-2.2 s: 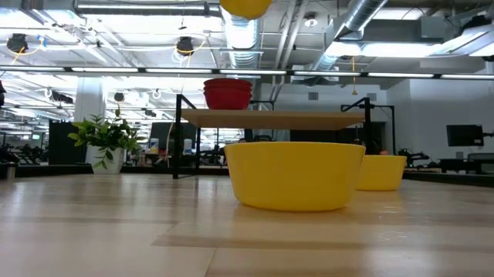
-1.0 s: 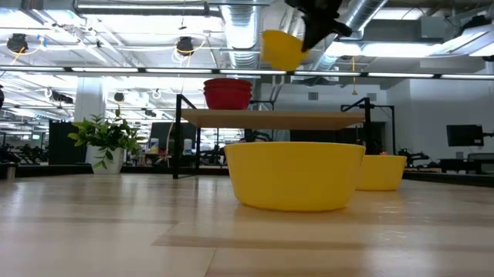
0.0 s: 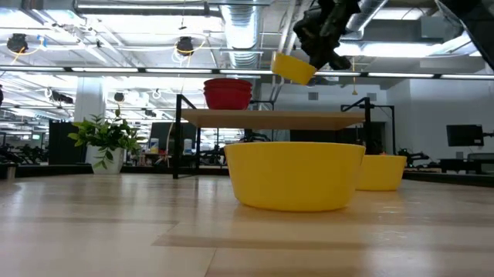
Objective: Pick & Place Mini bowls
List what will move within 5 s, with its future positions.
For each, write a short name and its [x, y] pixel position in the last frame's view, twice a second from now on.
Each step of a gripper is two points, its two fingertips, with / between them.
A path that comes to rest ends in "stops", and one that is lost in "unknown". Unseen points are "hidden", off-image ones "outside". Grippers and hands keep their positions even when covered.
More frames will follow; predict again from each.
yellow mini bowl: [293, 68] [293, 76] [295, 82] [297, 88] [302, 96] [307, 103] stops
robot's right gripper: [310, 73]/[310, 73] [309, 80]/[309, 80] [308, 86]/[308, 86] [313, 91]/[313, 91] [319, 96]/[319, 96] [324, 104]/[324, 104] [325, 105]/[326, 105] [324, 105]/[327, 107] [315, 74]/[318, 77] [311, 16]/[311, 17] [373, 51]/[373, 51]

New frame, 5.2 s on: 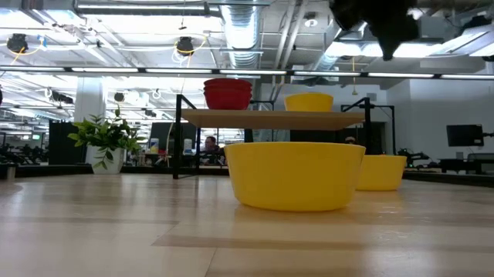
yellow mini bowl: [374, 172] [374, 172] [374, 172] [374, 172] [374, 172] [374, 172] [374, 172] [374, 172] [377, 173] [379, 173] [381, 129]
robot's left gripper: outside outside [168, 0]/outside stops
robot's right gripper: [387, 61]/[387, 61] [391, 87]/[392, 87] [384, 96]/[391, 100] [386, 129]/[398, 132] [390, 153]/[403, 156] [391, 160]/[404, 163] [386, 159]/[399, 162] [389, 166]/[403, 170] [394, 168]/[398, 169] [398, 168]/[398, 168] [407, 123]/[407, 123]

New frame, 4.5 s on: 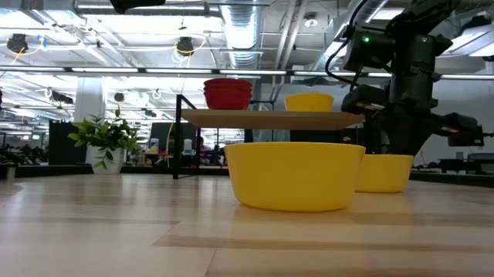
yellow mini bowl: [379, 173] [381, 129] [372, 82] [356, 37] [336, 17] [322, 32] [309, 48] [307, 55] [312, 66] [313, 72] [312, 82]
robot's right gripper: [398, 168]/[398, 168] [407, 123]/[407, 123] [397, 83]/[397, 83] [376, 48]/[376, 48] [364, 1]/[364, 1] [328, 28]/[328, 28] [328, 52]/[328, 52] [326, 58]/[326, 58] [331, 68]/[331, 68] [333, 73]/[333, 73] [332, 82]/[332, 82]

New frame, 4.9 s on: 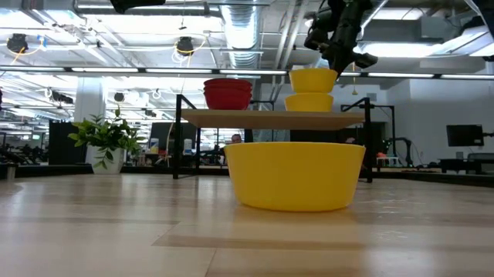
yellow mini bowl: [313, 82] [310, 83] [310, 85] [309, 87] [309, 92] [309, 92] [309, 95] stops
robot's right gripper: [332, 82]/[332, 82] [328, 83]/[328, 83] [328, 83]/[328, 83] [328, 84]/[328, 84] [329, 90]/[329, 90] [328, 90]/[328, 90] [326, 92]/[326, 92] [327, 97]/[327, 97] [326, 97]/[327, 97] [325, 92]/[330, 94] [323, 85]/[326, 86]

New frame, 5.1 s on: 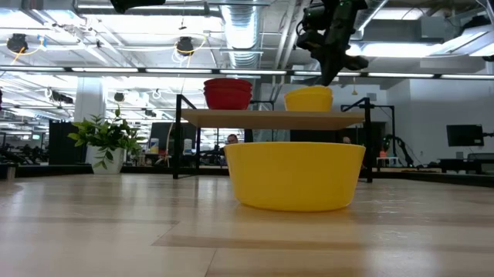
robot's right gripper: [324, 85]/[324, 85] [326, 94]/[326, 94] [320, 75]/[320, 75] [311, 35]/[311, 35] [299, 19]/[299, 19] [300, 32]/[300, 32] [307, 30]/[307, 30] [312, 30]/[314, 32] [340, 55]/[351, 62] [340, 53]/[352, 61] [340, 57]/[351, 64]

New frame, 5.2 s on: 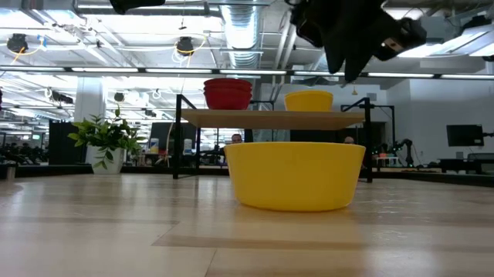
yellow mini bowl: [294, 175] [294, 175] [294, 175] [294, 175] [290, 175] [289, 175] [293, 172] [308, 146] [309, 83] [319, 35] [337, 10]
robot's right gripper: [336, 72]/[348, 79] [333, 87]/[346, 94] [330, 132]/[345, 137] [332, 134]/[346, 138] [333, 151]/[347, 154] [332, 153]/[342, 156] [342, 157]/[343, 157] [357, 140]/[357, 140] [353, 80]/[353, 81] [351, 37]/[351, 37] [380, 13]/[380, 13]

